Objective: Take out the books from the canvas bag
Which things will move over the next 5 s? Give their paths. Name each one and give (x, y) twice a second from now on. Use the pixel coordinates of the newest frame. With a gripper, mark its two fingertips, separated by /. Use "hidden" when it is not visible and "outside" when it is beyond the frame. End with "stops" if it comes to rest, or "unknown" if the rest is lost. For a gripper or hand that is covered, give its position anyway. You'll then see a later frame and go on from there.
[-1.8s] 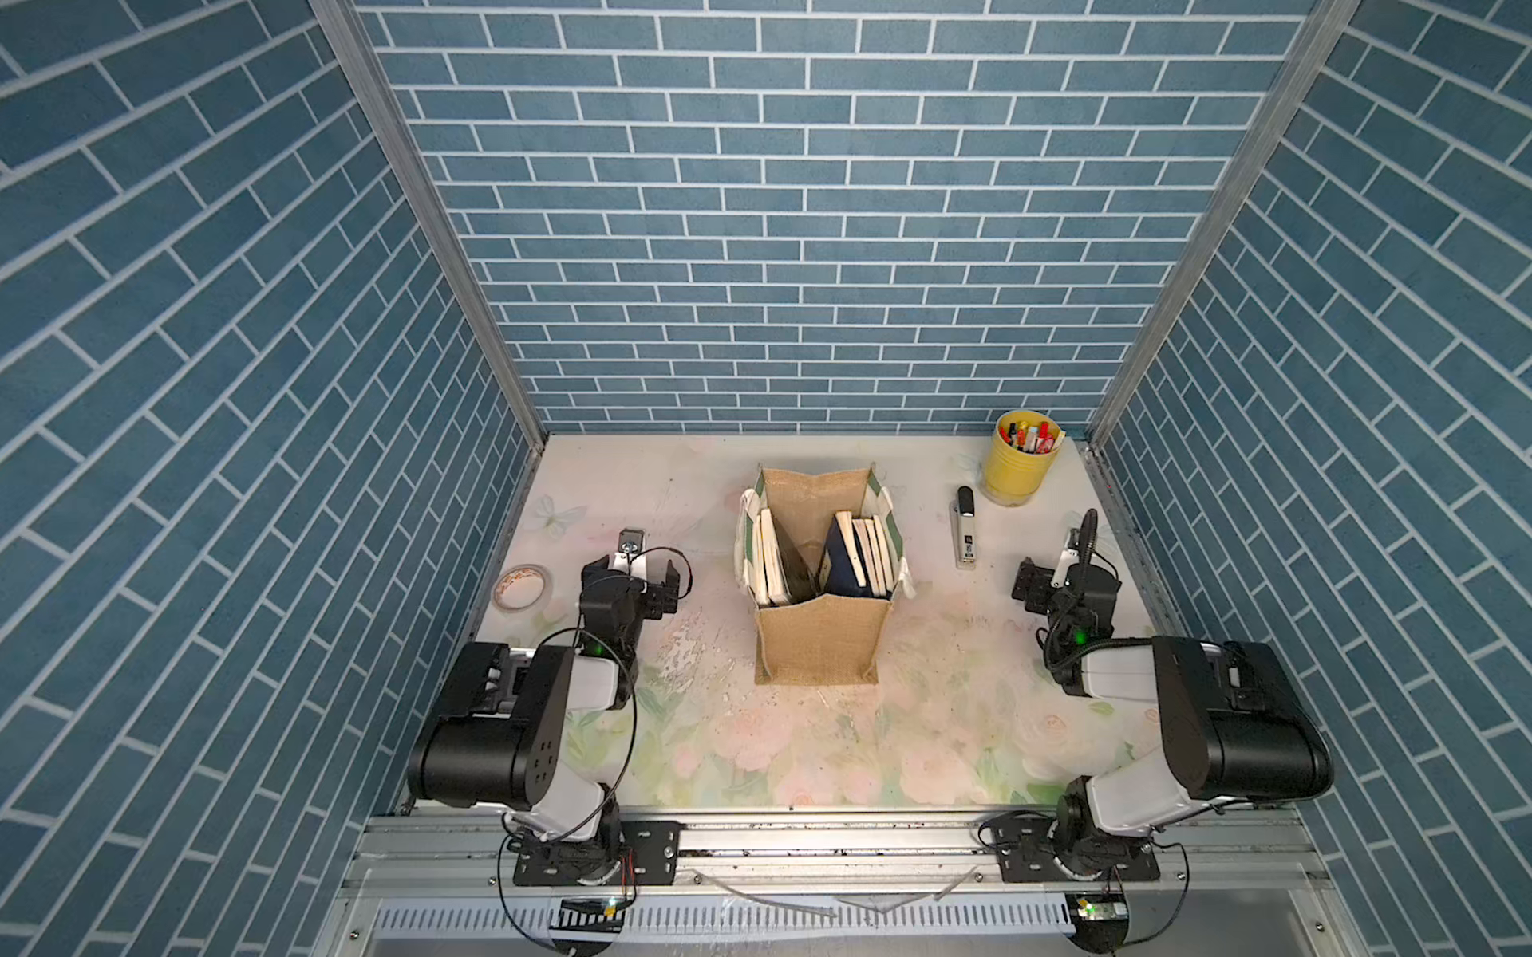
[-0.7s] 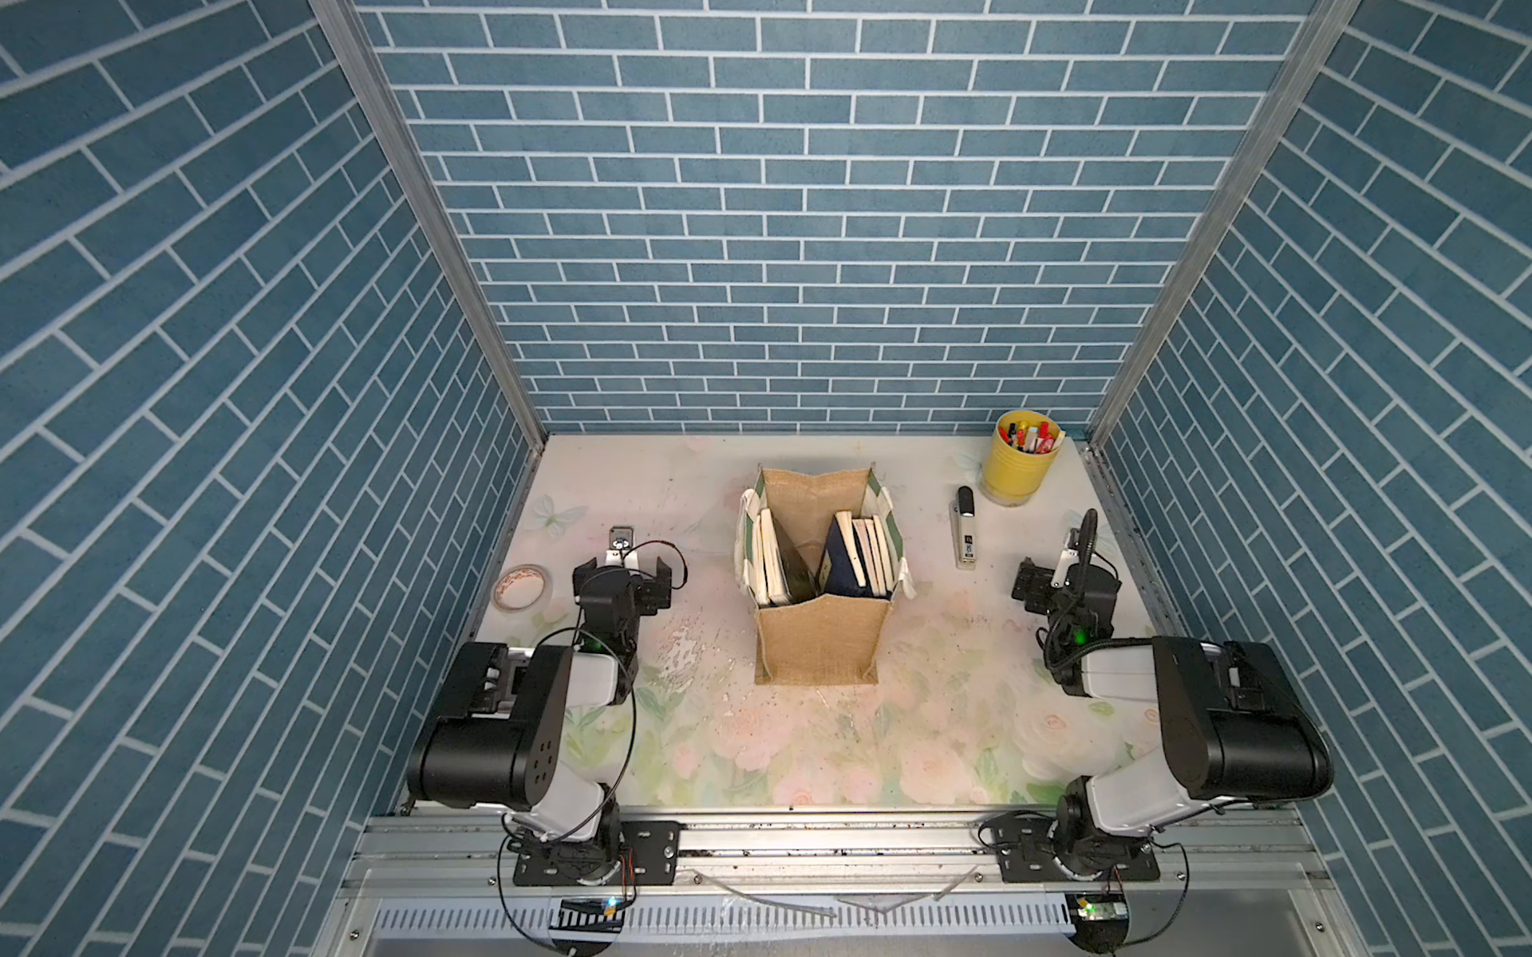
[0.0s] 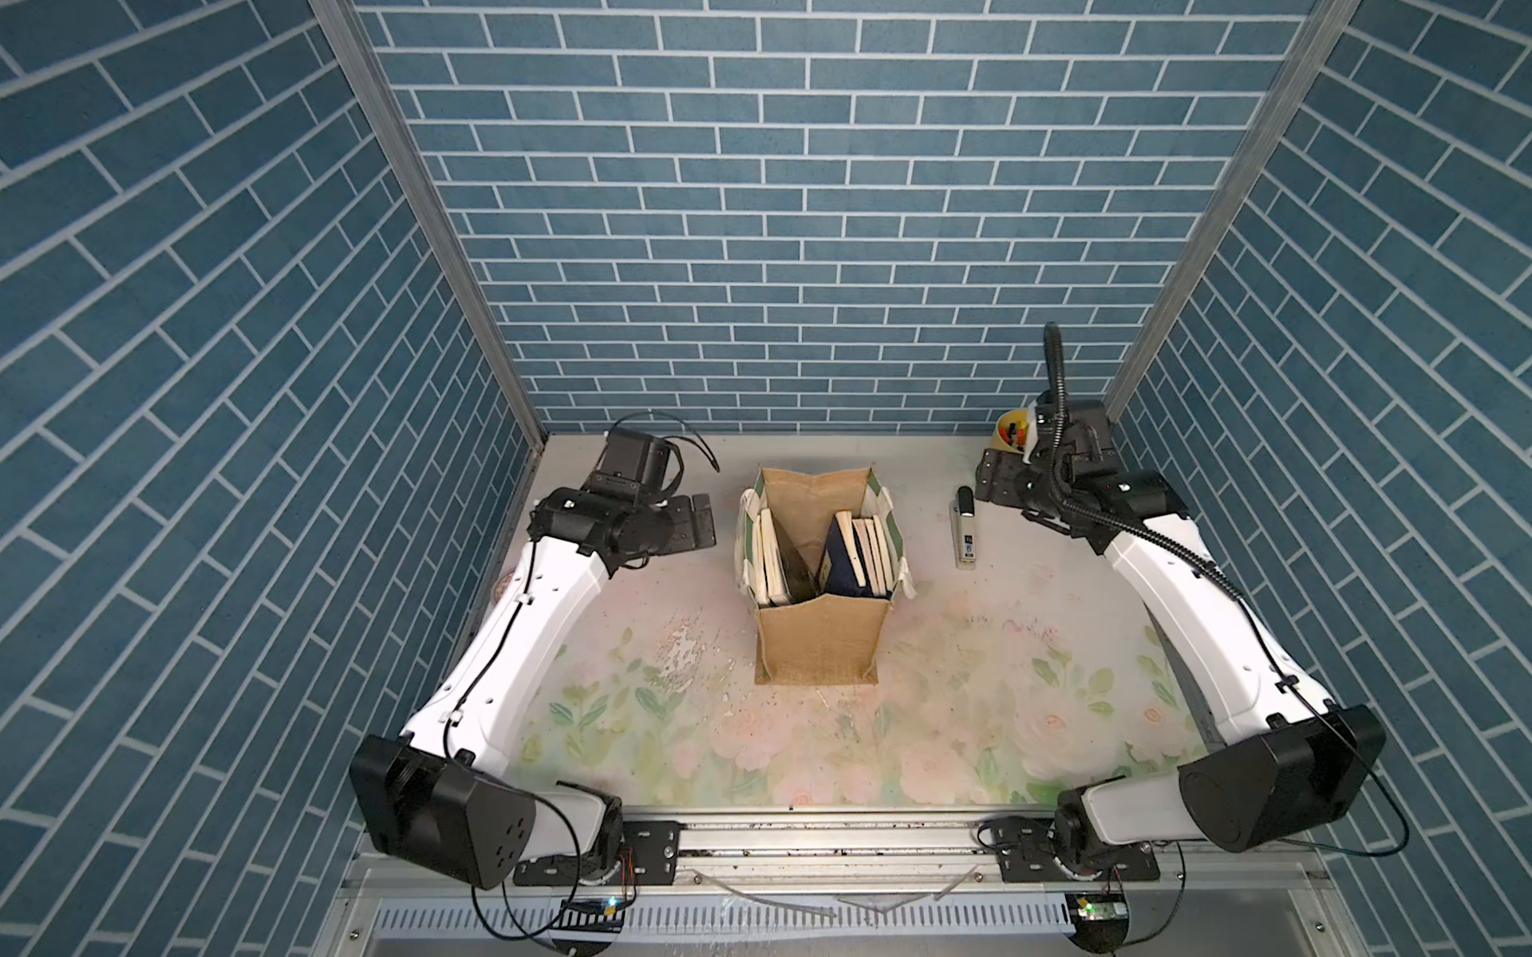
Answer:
blue book with yellow label: (843, 565) (843, 565) (843, 565) (844, 565) (844, 566) (841, 561) (840, 528) (899, 449) (938, 426) (921, 451) (898, 477)
left gripper: (709, 498)/(713, 541) (744, 515)/(747, 560) (759, 515)/(762, 559) (766, 517)/(768, 559) stops
right gripper: (984, 455)/(977, 495) (885, 476)/(880, 514) (847, 497)/(857, 531) (832, 514)/(852, 544) (832, 526)/(853, 550) (833, 526)/(849, 544) (846, 492)/(856, 508) (926, 423)/(933, 438) (974, 411)/(980, 424) (953, 445)/(958, 457) (919, 471)/(924, 483)

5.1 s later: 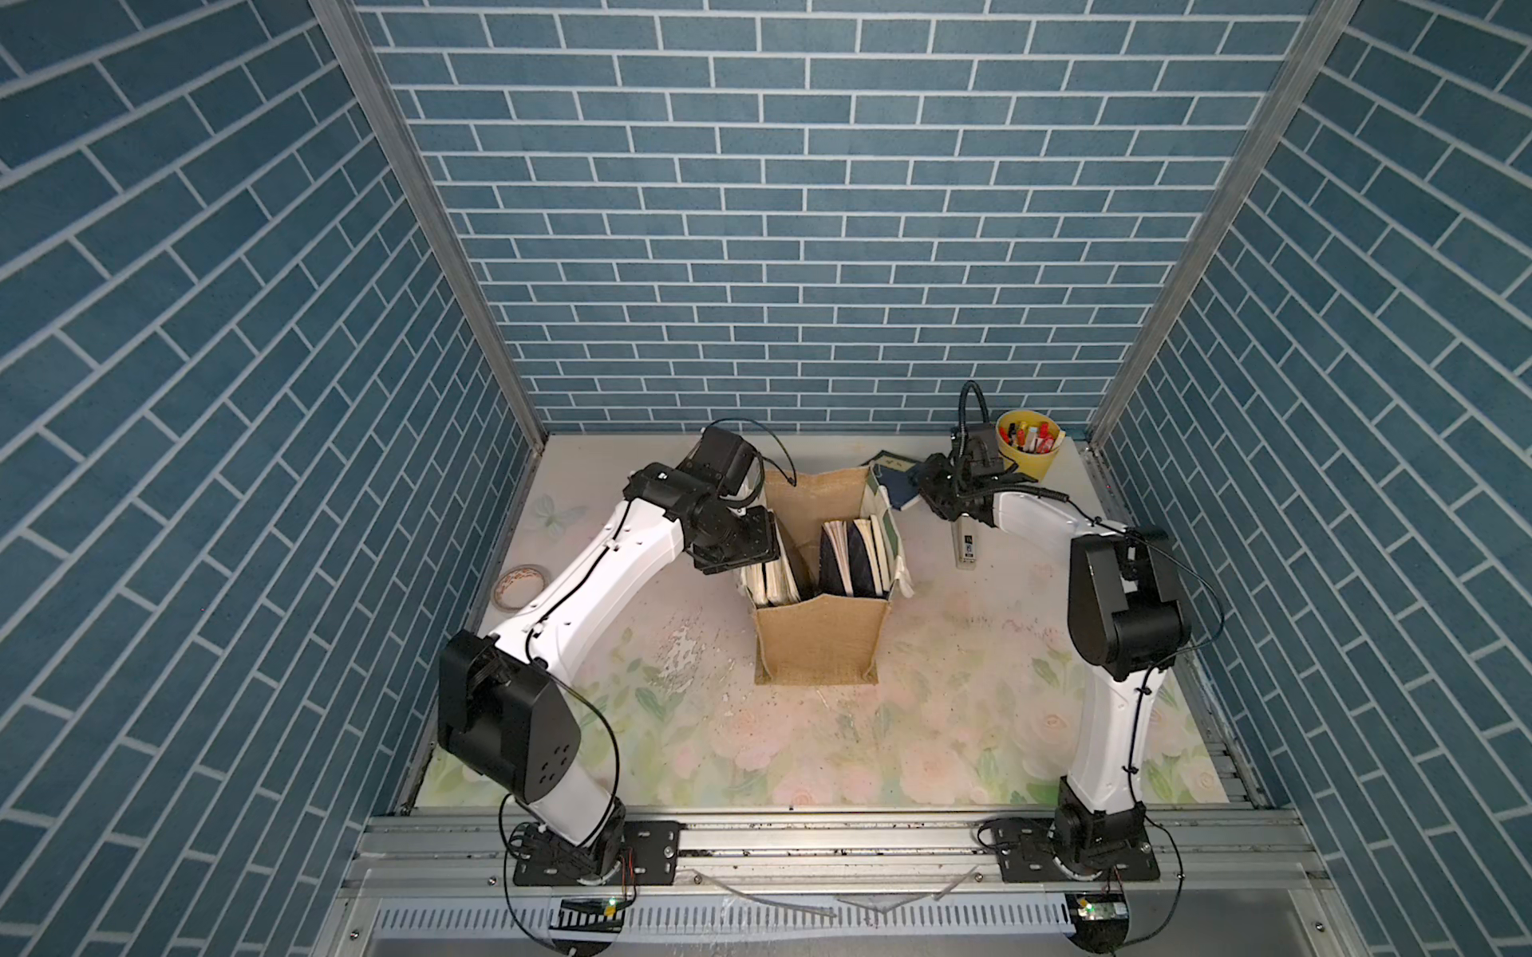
navy book with white text: (835, 565) (835, 565) (835, 565) (835, 565) (836, 565) (838, 567) (838, 567) (842, 565) (845, 544) (874, 488) (954, 483)
right gripper: (914, 474)/(919, 486) (927, 463)/(947, 489) (898, 465)/(921, 493) (841, 490)/(856, 512) (828, 520)/(845, 543) (829, 529)/(845, 550) (832, 530)/(845, 550) (837, 533)/(847, 548) (850, 513)/(860, 527) (901, 451)/(908, 468) (988, 456)/(995, 470)

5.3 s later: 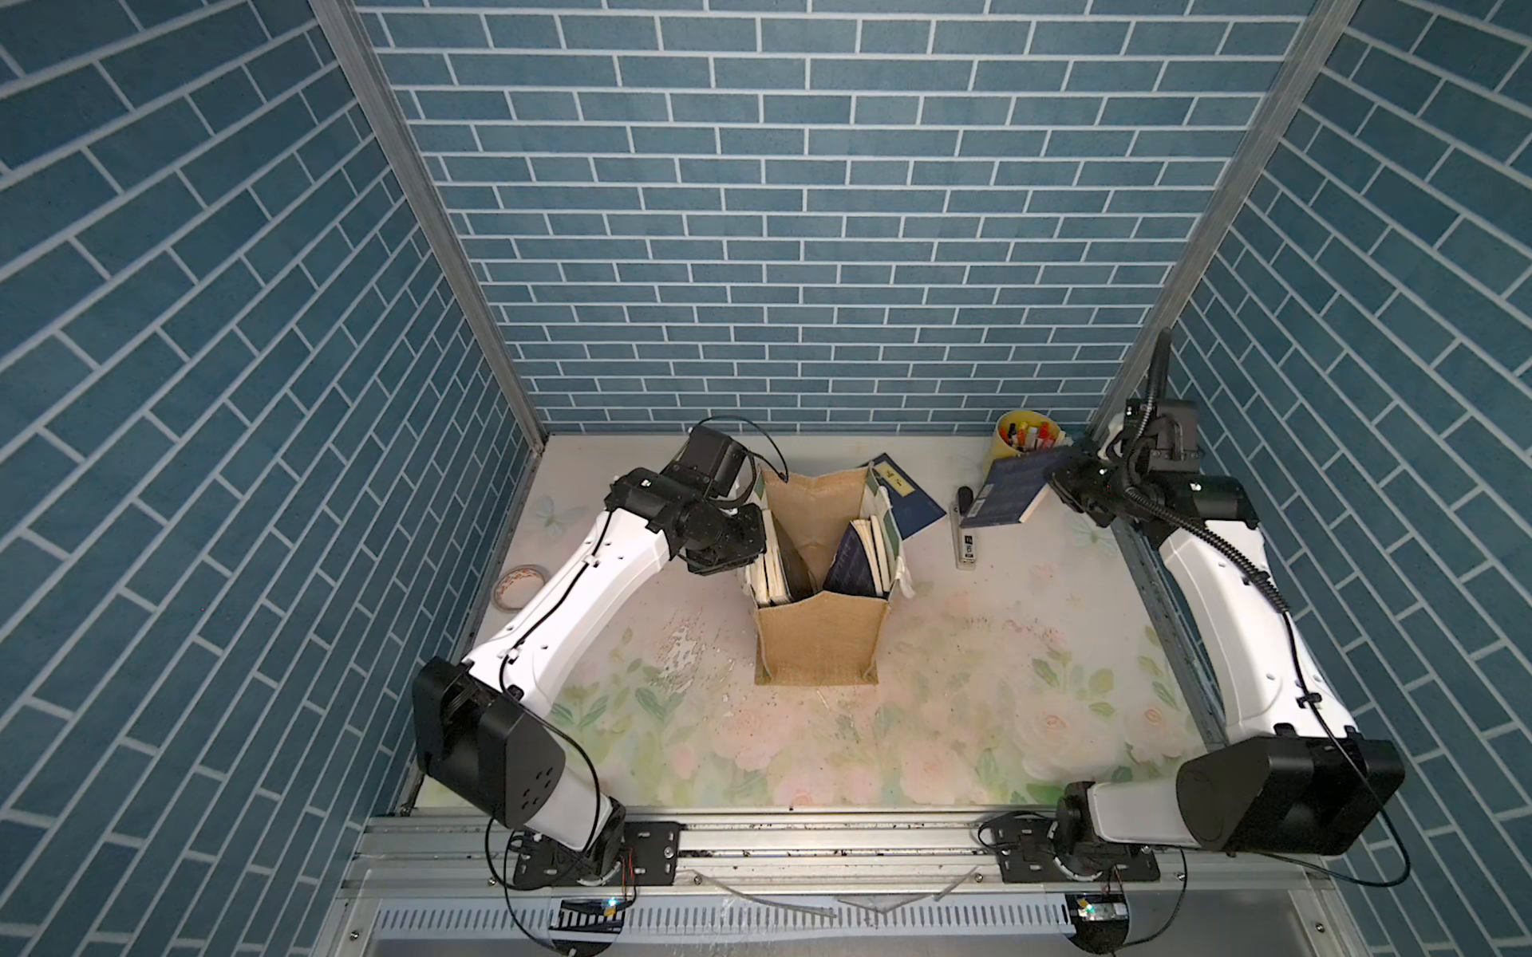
navy book with white text: (1015, 488) (1032, 537) (1035, 545) (1032, 560) stops
navy book with white text: (852, 567) (852, 567) (852, 567) (852, 567) (852, 567) (852, 567) (852, 567) (852, 569) (849, 571) (844, 564) (844, 528)
right gripper: (1051, 471)/(1058, 483) (1074, 531)/(1079, 543) (1078, 561)/(1084, 576) (1057, 560)/(1071, 584) (1005, 496)/(1035, 530) (891, 470)/(909, 499) (843, 499)/(866, 528) (837, 518)/(861, 543) (836, 532)/(857, 551) (837, 526)/(851, 541) (854, 488)/(864, 504)

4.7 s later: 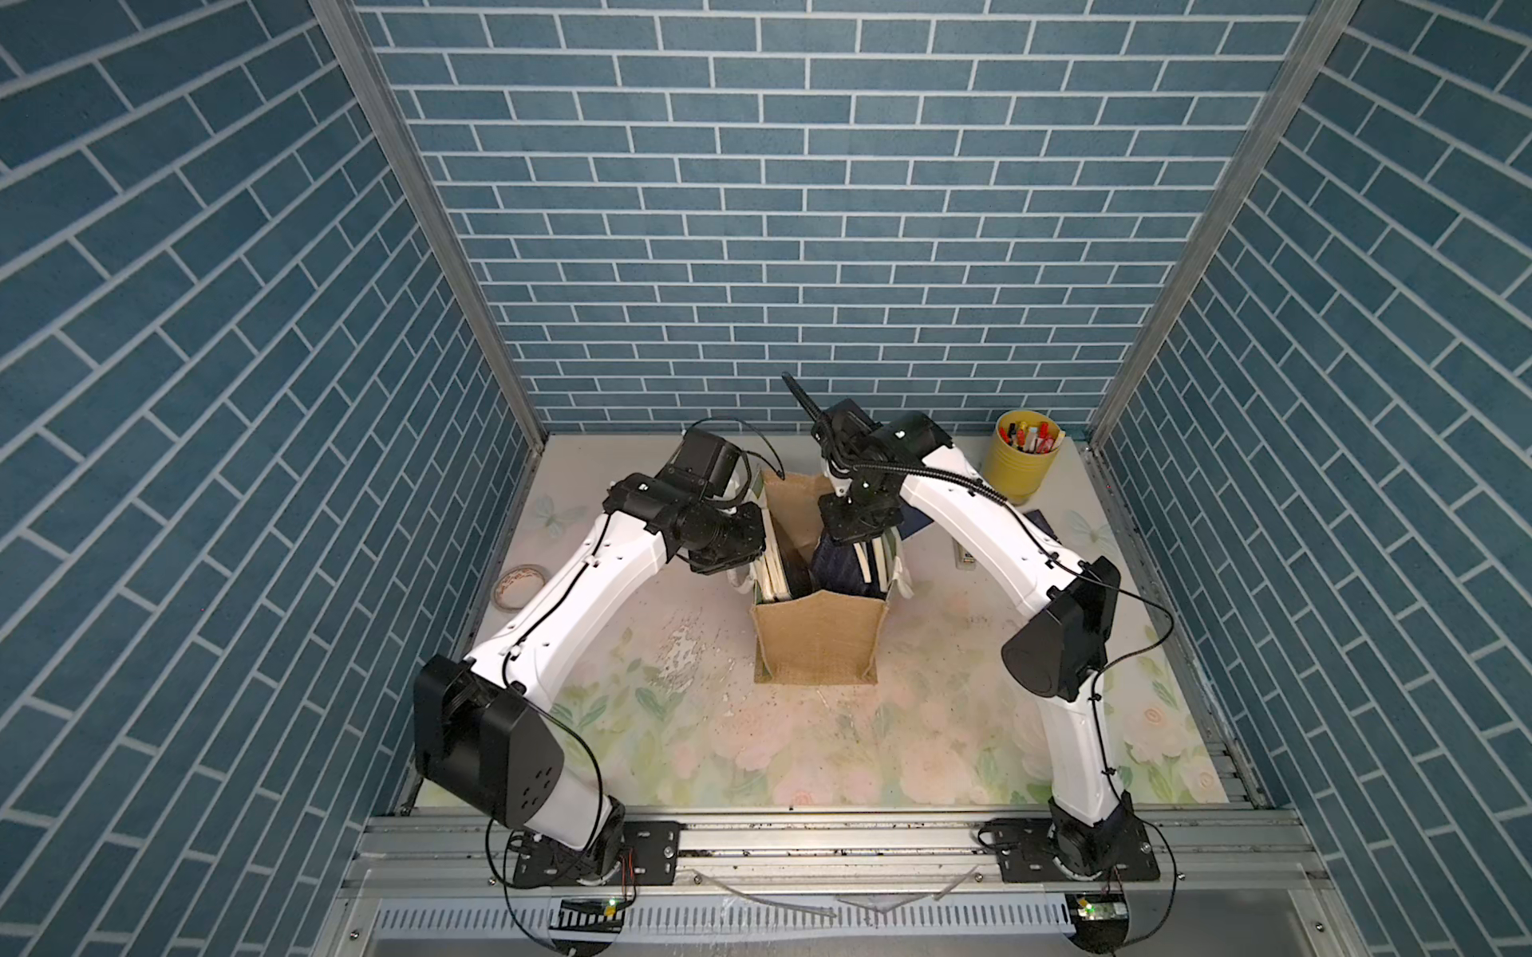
navy book with white text: (843, 560) (845, 512) (941, 423) (951, 518) (946, 595) (940, 631) (942, 640) stops
blue book with yellow label: (871, 560) (866, 565) (864, 565) (864, 565) (864, 565) (864, 565) (864, 565) (853, 566) (831, 569) (810, 571) (804, 570)
right gripper: (838, 522)/(850, 536) (862, 471)/(871, 488) (981, 402)/(986, 419) (988, 501)/(994, 515) (989, 585)/(996, 597) (986, 626)/(995, 639) (1008, 612)/(1024, 642) (1010, 575)/(1034, 615) (980, 541)/(1007, 576) (949, 507)/(979, 537) (856, 487)/(884, 507)

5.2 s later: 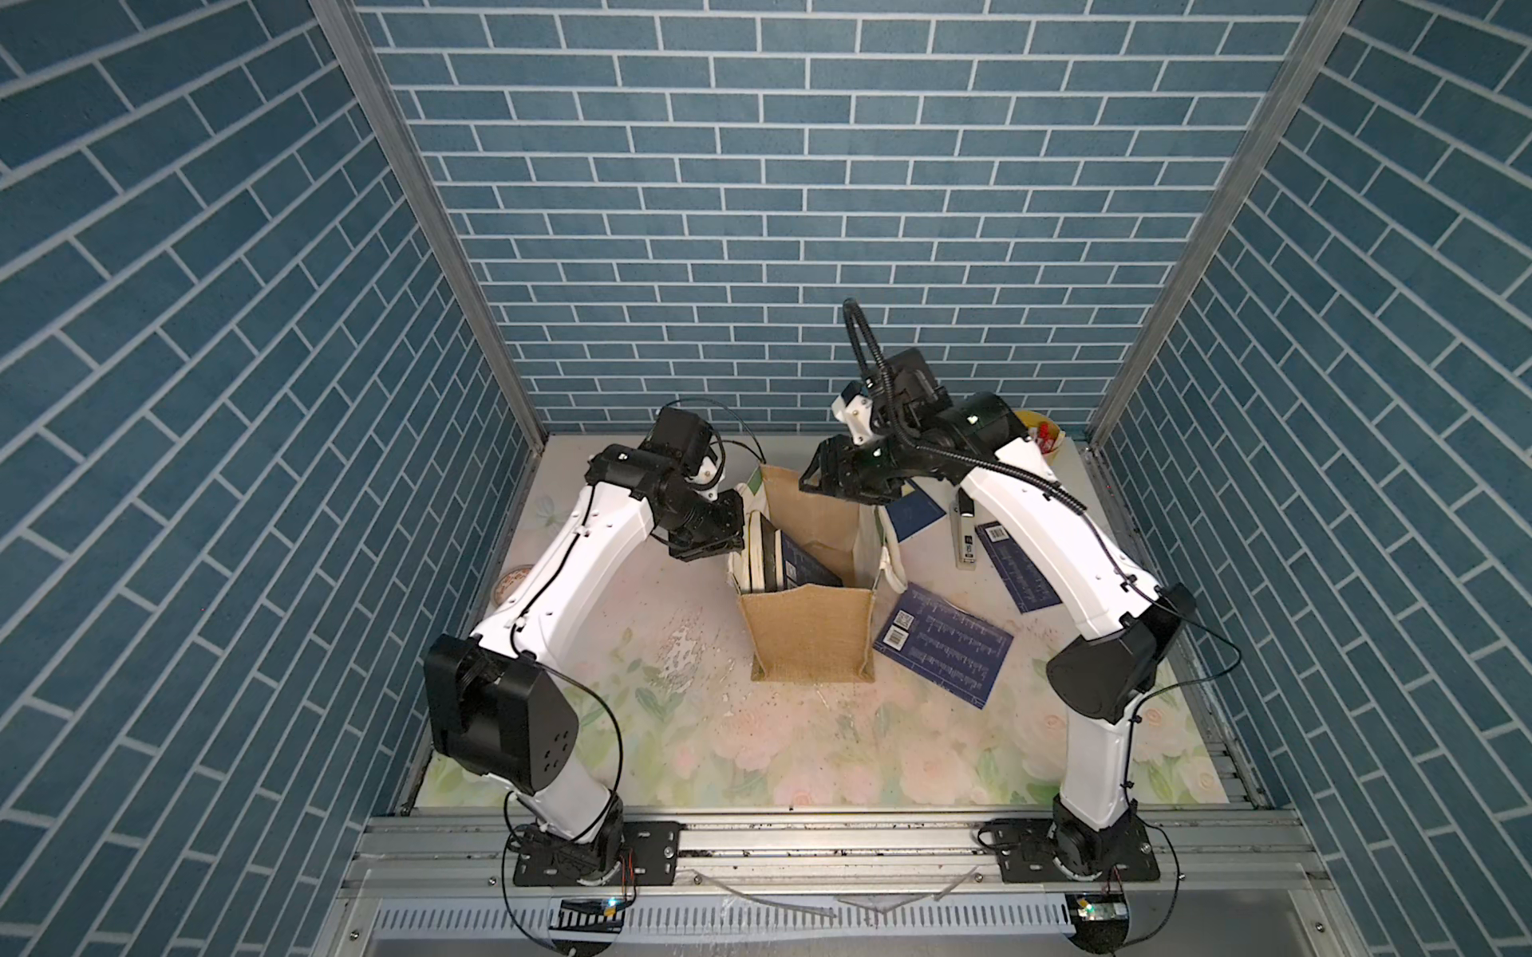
blue book with yellow label: (804, 569) (807, 572) (812, 577) (829, 577) (843, 573) (831, 573) (830, 574) (840, 572) (843, 569) (840, 560) (840, 545)
black book: (766, 562) (766, 562) (773, 562) (781, 564) (787, 565) (783, 565) (782, 565) (786, 566) (788, 567) (790, 567) (800, 565)
left gripper: (737, 529)/(740, 543) (740, 534)/(742, 548) (747, 534)/(749, 548) (751, 536)/(753, 550) (752, 536)/(754, 550) (752, 536)/(754, 550) (751, 537)/(753, 551) (750, 538)/(752, 552) (750, 537)/(753, 552) (762, 530)/(764, 547) (803, 507)/(803, 534)
right gripper: (802, 481)/(828, 495) (800, 531)/(823, 548) (788, 545)/(809, 565) (811, 543)/(827, 565) (826, 541)/(838, 559) (801, 531)/(818, 551) (797, 529)/(815, 550) (813, 534)/(828, 553) (822, 534)/(834, 552) (826, 526)/(835, 542) (834, 506)/(844, 519)

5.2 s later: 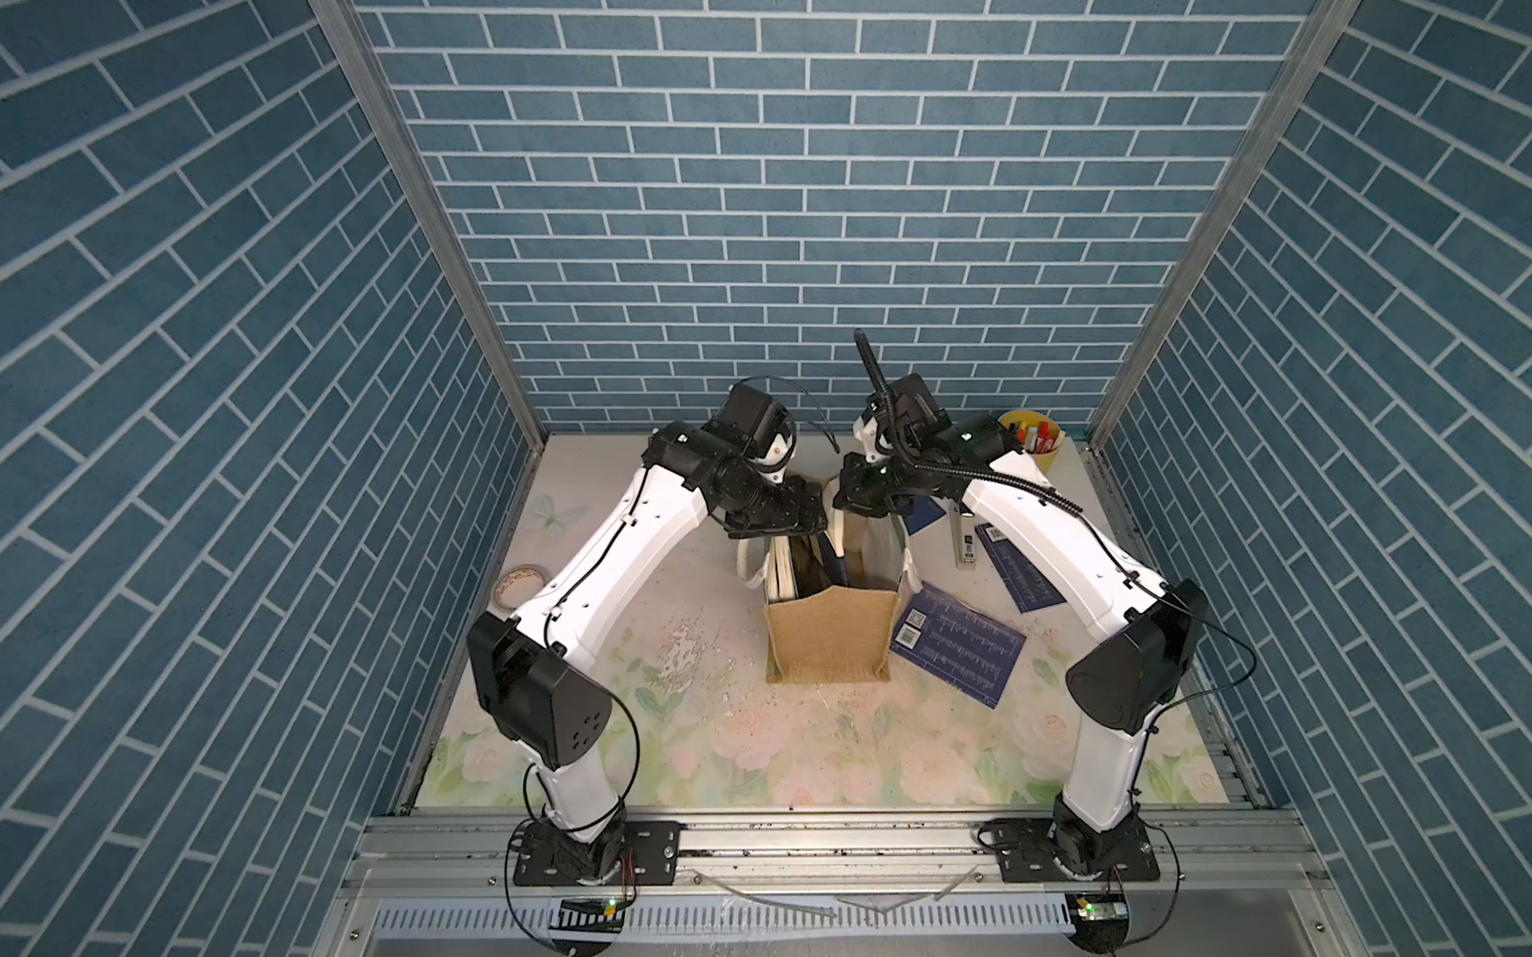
brown canvas bag: (831, 577) (826, 577) (820, 577) (814, 577) (819, 577) (823, 577) (809, 569) (768, 572) (735, 577) stops
blue book with yellow label: (840, 538) (848, 534) (852, 528) (852, 524) (855, 524) (860, 524) (853, 483) (870, 450) (874, 449) (836, 514) (847, 553)
black book: (804, 565) (795, 568) (787, 569) (783, 569) (786, 568) (789, 567) (773, 562) (731, 566) (697, 572) stops
left gripper: (819, 498)/(819, 529) (825, 498)/(822, 533) (815, 492)/(811, 531) (774, 491)/(771, 529) (755, 517)/(751, 548) (757, 528)/(752, 553) (742, 527)/(737, 547) (701, 531)/(695, 550) (668, 536)/(661, 555) stops
right gripper: (838, 498)/(847, 510) (850, 495)/(859, 507) (862, 487)/(870, 498) (869, 478)/(876, 488) (872, 478)/(879, 488) (875, 478)/(883, 488) (878, 434)/(885, 444) (902, 409)/(908, 419) (908, 415)/(913, 427) (867, 485)/(873, 499) (888, 548)/(898, 569)

